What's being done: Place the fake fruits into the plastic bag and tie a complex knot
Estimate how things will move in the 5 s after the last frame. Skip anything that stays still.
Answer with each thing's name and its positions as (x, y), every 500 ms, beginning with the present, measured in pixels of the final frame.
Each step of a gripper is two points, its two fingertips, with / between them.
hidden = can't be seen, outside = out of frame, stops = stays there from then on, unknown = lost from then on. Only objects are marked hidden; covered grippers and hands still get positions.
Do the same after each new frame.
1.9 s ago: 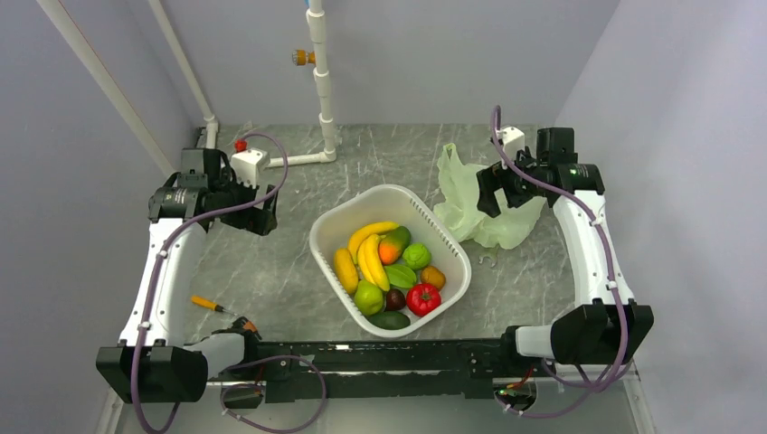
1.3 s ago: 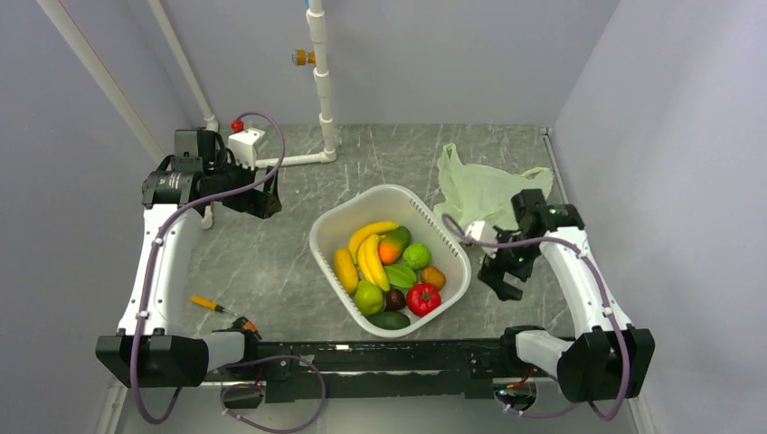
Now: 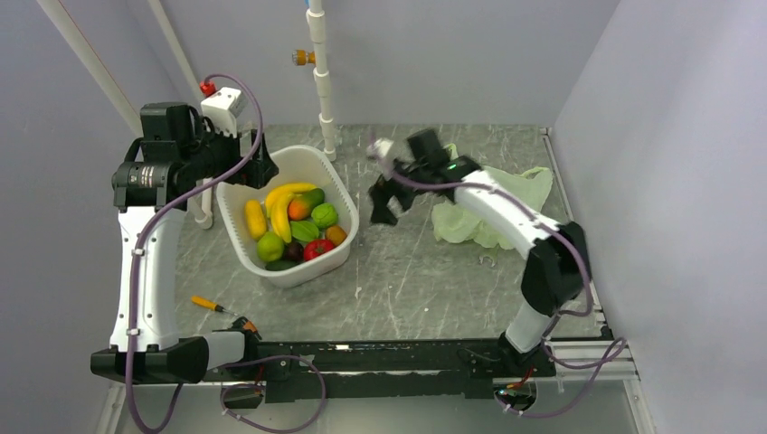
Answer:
light green plastic bag: (487, 204) (484, 206) (482, 207) (454, 174) (454, 195) (464, 197) (459, 211) (459, 211) (455, 208) (448, 197) (441, 203)
robot's left gripper: (243, 158)/(278, 169) (262, 154)/(292, 169) (260, 156)/(291, 170) (331, 179)/(347, 206) (399, 205)/(410, 231) (396, 218)/(396, 218) (395, 219)/(395, 219) (394, 213)/(394, 213) (396, 203)/(396, 203) (388, 207)/(388, 207) (397, 155)/(397, 155)
robot's right gripper: (371, 221)/(384, 196) (454, 159)/(482, 147) (459, 181)/(464, 179) (447, 151)/(447, 151) (444, 157)/(444, 157) (502, 163)/(502, 164) (468, 154)/(491, 146) (437, 176)/(456, 170) (422, 158)/(441, 162) (455, 147)/(455, 147) (489, 138)/(517, 135)

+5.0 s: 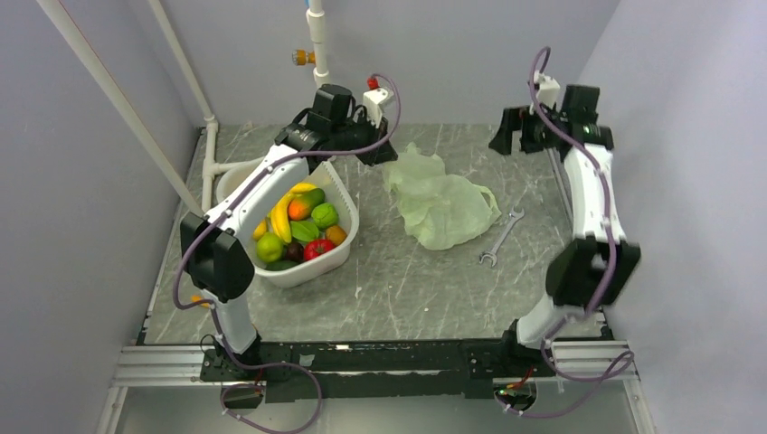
light green plastic bag: (440, 204) (437, 200) (436, 194) (452, 184) (426, 201) (427, 206) (429, 211) stops
robot's left gripper: (397, 157)/(397, 157) (387, 168)/(387, 168) (381, 182)/(381, 182) (370, 177)/(372, 176) (338, 142)/(352, 169) (411, 174)/(406, 213) (412, 163)/(412, 163) (421, 169)/(421, 169) (408, 156)/(409, 174) (346, 134)/(352, 172) (353, 190)/(353, 190)
robot's right gripper: (489, 145)/(517, 140) (423, 266)/(441, 235) (431, 251)/(435, 227) (458, 186)/(459, 185) (446, 200)/(446, 200) (438, 202)/(438, 201) (456, 188)/(480, 163) (426, 196)/(448, 157) (438, 175)/(438, 174) (441, 183)/(442, 183) (462, 165)/(463, 165)

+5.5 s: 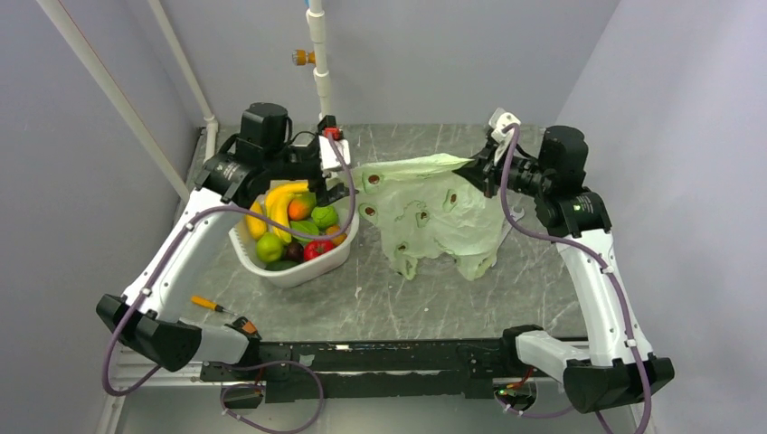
light green plastic bag: (431, 212) (413, 230) (386, 224) (374, 202) (373, 199) (365, 211) (375, 207) (421, 191) (462, 186) (461, 197) (442, 205)
robot's left gripper: (355, 149)/(360, 192) (431, 180)/(430, 197) (409, 171)/(409, 171) (386, 137)/(386, 137) (384, 146)/(384, 146) (388, 156)/(388, 156) (394, 126)/(394, 126) (392, 79)/(410, 109) (413, 190)/(413, 234) (445, 185)/(444, 226) (466, 195)/(466, 195)
robot's right gripper: (452, 167)/(453, 167) (425, 186)/(426, 185) (440, 205)/(461, 175) (459, 224)/(459, 224) (457, 232)/(474, 198) (432, 231)/(433, 223) (453, 239)/(453, 239) (481, 224)/(481, 224) (489, 210)/(489, 210) (483, 202)/(483, 203) (473, 189)/(477, 196)

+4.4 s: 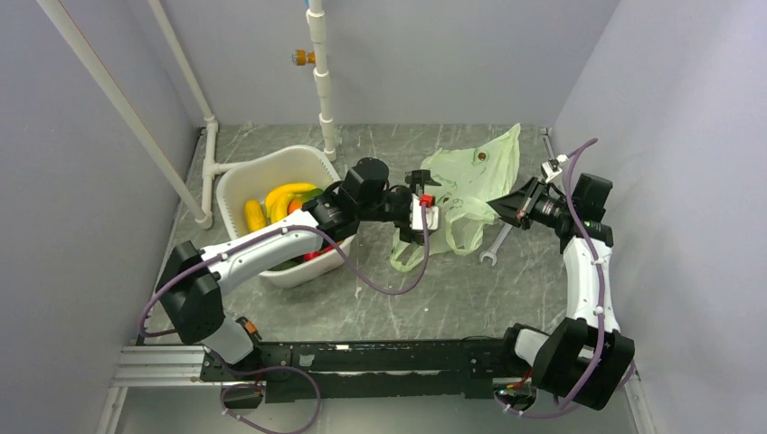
light green plastic bag: (465, 195) (446, 201) (424, 222) (417, 232) (420, 233) (431, 237) (440, 250) (439, 250) (434, 231) stops
yellow banana bunch: (279, 217) (279, 217) (279, 217) (279, 217) (279, 217) (279, 217) (279, 217) (279, 217) (279, 217) (279, 202) (350, 150)
robot's left gripper: (441, 187)/(439, 228) (465, 188)/(465, 207) (463, 152)/(463, 152) (460, 159)/(460, 159) (466, 163)/(466, 163) (460, 157)/(460, 157) (407, 125)/(426, 151) (284, 157)/(312, 171) (263, 203)/(287, 206) (280, 209)/(285, 209) (322, 110)/(329, 117)
robot's right gripper: (483, 204)/(483, 205) (471, 199)/(472, 201) (484, 200)/(515, 181) (449, 201)/(477, 171) (442, 186)/(476, 158) (452, 182)/(452, 182) (463, 209)/(463, 209) (475, 204)/(475, 204) (477, 203)/(478, 203) (475, 197)/(476, 197) (472, 200)/(472, 200)

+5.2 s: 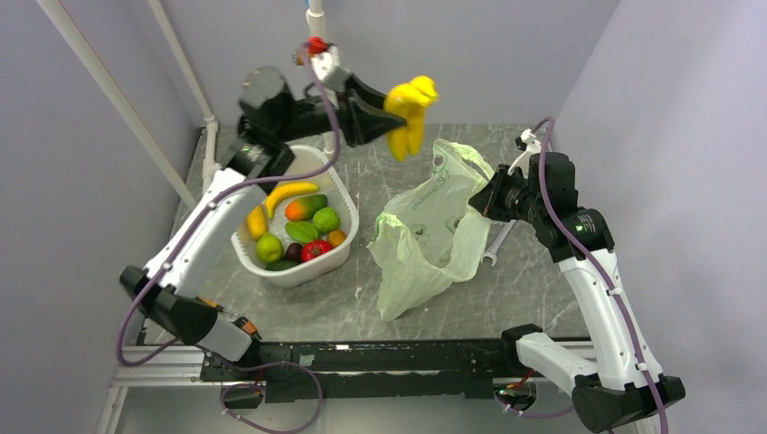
light green plastic bag: (430, 229) (435, 228) (430, 241) (430, 238) (432, 237) (433, 237) (434, 237) (434, 237) (433, 240) (430, 244) (429, 246)
yellow banana bunch: (410, 115) (443, 217) hidden hidden hidden hidden hidden hidden hidden hidden (428, 261)
bumpy round green fruit: (326, 219) (326, 219) hidden (326, 219) (326, 219) (327, 219) (324, 219) (347, 171) (406, 196) (441, 264) (444, 273)
robot's left gripper: (404, 110)/(407, 121) (430, 216)/(432, 224) (406, 222)/(409, 251) (382, 127)/(399, 163) (290, 200)/(309, 221) (319, 208)/(324, 236) (328, 210)/(329, 230) (315, 172)/(322, 191) (446, 157)/(445, 183) (416, 254)/(410, 278) (439, 184)/(441, 225)
robot's right gripper: (472, 200)/(472, 200) (478, 197)/(478, 197) (471, 209)/(471, 209) (470, 207)/(470, 207) (473, 207)/(473, 207) (472, 207)/(472, 207) (473, 206)/(473, 206) (473, 206)/(473, 206) (469, 207)/(469, 207) (471, 210)/(471, 210) (470, 217)/(471, 217)

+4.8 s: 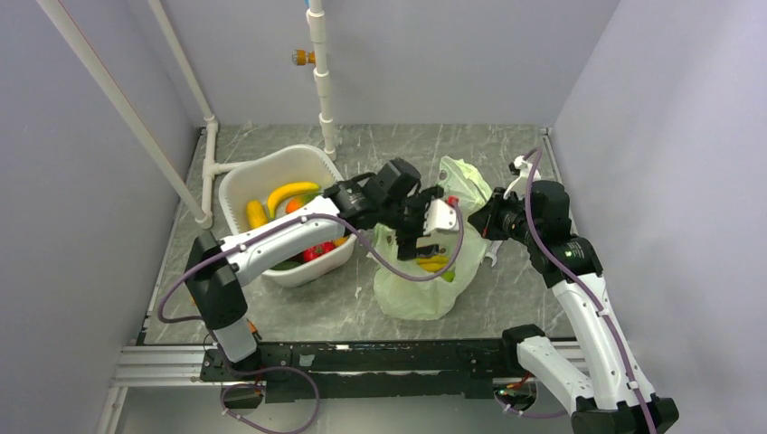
light green plastic bag: (429, 246) (428, 246) (426, 245) (425, 242) (425, 242) (425, 242) (427, 245) (427, 248) (425, 252) (425, 257) (427, 263)
smooth green apple: hidden (273, 247) (273, 248) (273, 249) (289, 221) (373, 158) hidden hidden (421, 270) (425, 274) (431, 280)
green starfruit: hidden (297, 230) (297, 232) hidden (321, 223) (321, 223) hidden (321, 223) stops
robot's left gripper: (434, 219)/(431, 256) (346, 121)/(364, 159) (292, 216)/(289, 248) (285, 234)/(279, 261) (288, 225)/(288, 243) (373, 134)/(376, 159) (437, 235)/(433, 257) (434, 216)/(429, 252) (416, 138)/(426, 171) (448, 180)/(448, 181) (461, 192)/(461, 192)
robot's right gripper: (471, 217)/(471, 217) (470, 217)/(471, 217) (469, 216)/(469, 216) (471, 213)/(471, 213) (471, 212)/(471, 212) (471, 211)/(471, 211) (471, 207)/(471, 207) (471, 213)/(471, 213) (465, 214)/(465, 214) (460, 216)/(464, 215) (441, 204)/(467, 188)

